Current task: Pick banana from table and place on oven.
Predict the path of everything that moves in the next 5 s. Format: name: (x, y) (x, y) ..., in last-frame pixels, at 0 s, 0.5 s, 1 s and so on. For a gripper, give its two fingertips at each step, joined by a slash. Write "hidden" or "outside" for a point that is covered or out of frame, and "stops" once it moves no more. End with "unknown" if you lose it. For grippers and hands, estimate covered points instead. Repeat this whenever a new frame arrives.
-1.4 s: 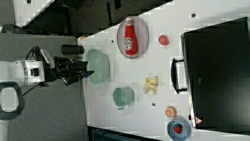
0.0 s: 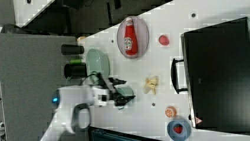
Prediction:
peeled yellow toy banana: (151, 85) (151, 84) (151, 83) (149, 82) (136, 77) (131, 74) (161, 80) (192, 87) (212, 91) stops
black two-finger robot gripper: (126, 82)/(135, 96) (133, 82)/(141, 94) (140, 81)/(147, 91) (144, 80)/(151, 88) (131, 76)/(138, 83) (128, 74)/(134, 80) (161, 80)/(163, 88) (194, 87)/(193, 96) (207, 85)/(208, 96) (177, 65)/(191, 80) (130, 67)/(143, 84)

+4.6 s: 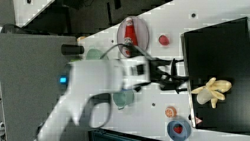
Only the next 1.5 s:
black two-finger robot gripper: (174, 62)/(189, 78) (125, 68)/(137, 85) (81, 76)/(89, 94) (81, 82)/(90, 102)

